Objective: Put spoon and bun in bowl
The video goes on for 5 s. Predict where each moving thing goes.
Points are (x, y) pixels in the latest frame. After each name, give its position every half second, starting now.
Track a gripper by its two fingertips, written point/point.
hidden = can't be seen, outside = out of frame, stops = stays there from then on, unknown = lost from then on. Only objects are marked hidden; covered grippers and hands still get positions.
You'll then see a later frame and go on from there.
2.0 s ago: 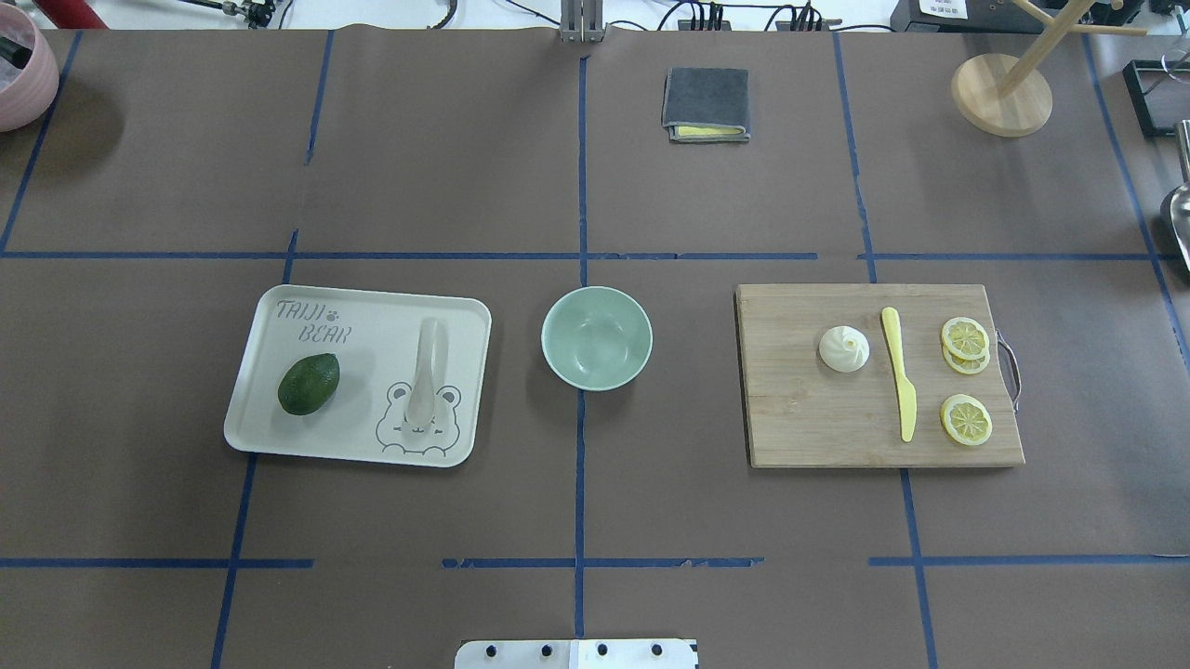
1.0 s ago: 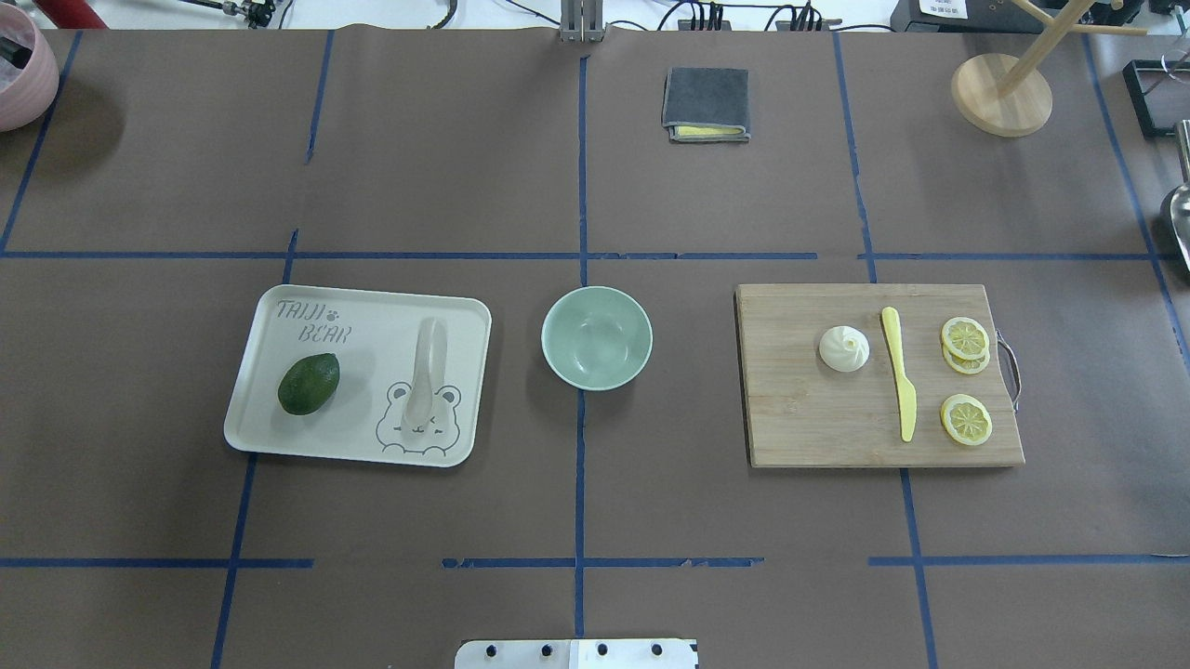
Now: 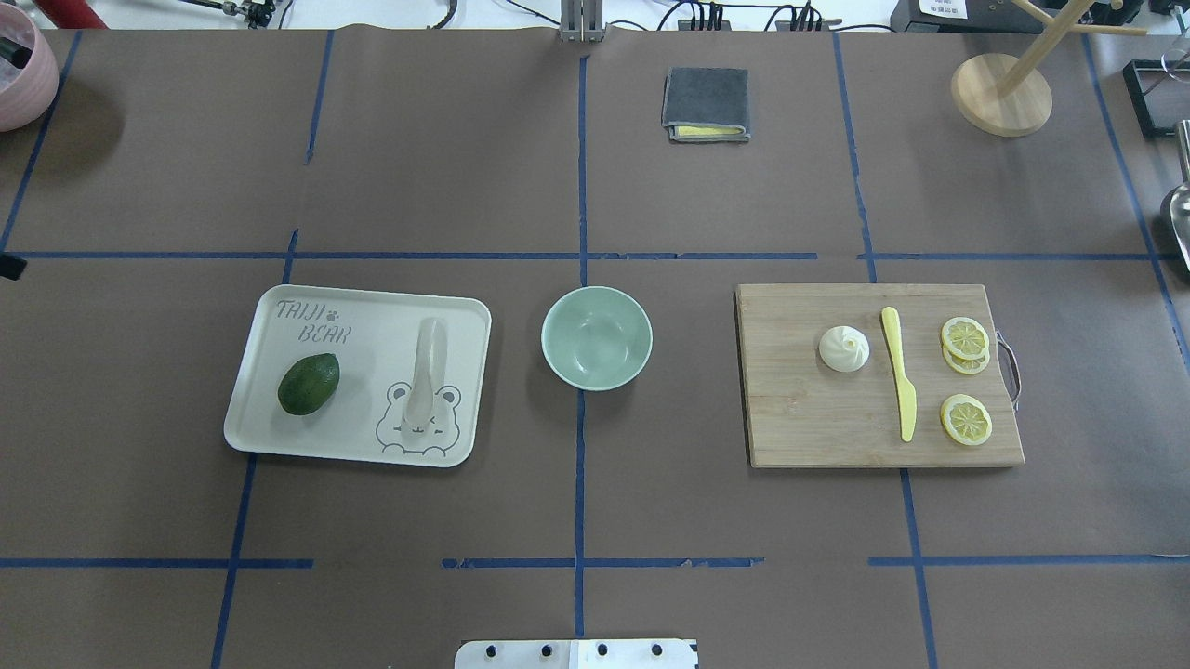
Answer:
white ceramic spoon: (426, 377) (426, 377) (426, 377) (426, 377) (426, 377) (426, 377) (426, 377) (471, 356) (572, 334) (596, 330) (602, 329)
robot's left gripper: outside/(37, 272) (252, 279)/(310, 287) (368, 332)/(434, 336) (389, 344)/(454, 350) (395, 347)/(453, 353) (415, 350)/(439, 353) (426, 350)/(439, 351) (464, 334)/(477, 335) (583, 302)/(596, 302) (600, 302)/(630, 304) (527, 289)/(584, 297)
robot's right gripper: outside outside outside outside outside outside outside outside outside (1176, 280)/outside (1046, 284)/(1101, 284)

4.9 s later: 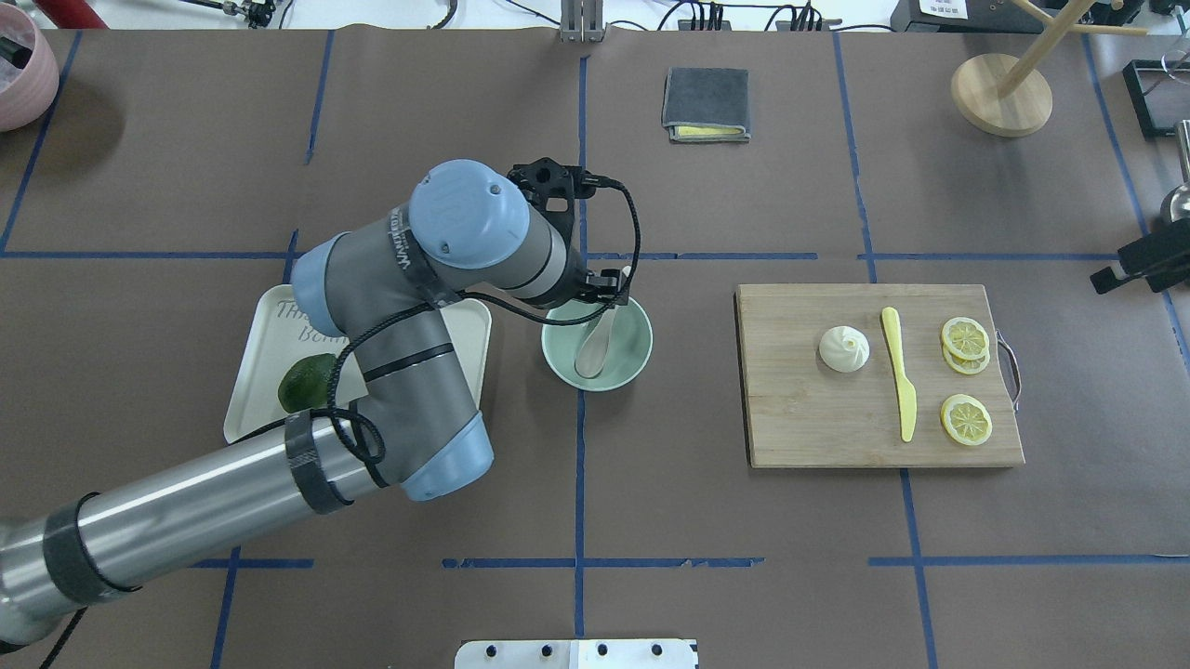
white steamed bun: (844, 347) (844, 347) (844, 347) (844, 347) (844, 347) (844, 351) (835, 341) (706, 300) (634, 294) (578, 333) (569, 349)
robot's left gripper: (550, 293)/(608, 300) (430, 254)/(487, 273) (402, 239)/(461, 262) (400, 239)/(460, 262) (399, 238)/(459, 262) (399, 238)/(459, 262) (394, 236)/(454, 260) (336, 237)/(397, 263) (319, 236)/(380, 262) stops
robot's right gripper: (1089, 285)/(1141, 283) (876, 298)/(940, 299) (819, 329)/(884, 325) (816, 339)/(877, 337) (818, 344)/(873, 341) (837, 348)/(855, 347) (826, 338)/(835, 337) (706, 294)/(713, 295) (616, 278)/(622, 279) (587, 299)/(620, 309) (595, 304)/(655, 321)

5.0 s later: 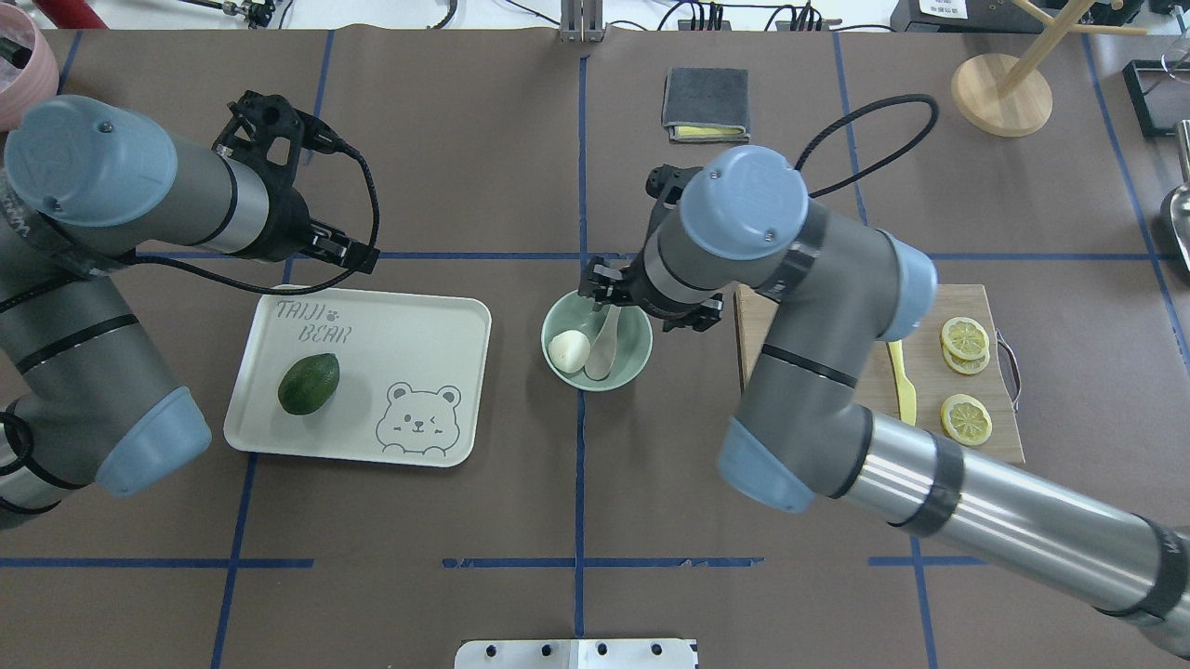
robot's left gripper: (308, 230)/(369, 257) (186, 187)/(244, 225) outside/(6, 215) outside outside outside outside outside outside outside outside
robot's right gripper: (603, 304)/(665, 322) (808, 306)/(880, 316) (1055, 298)/(1127, 290) outside outside outside outside outside outside outside outside

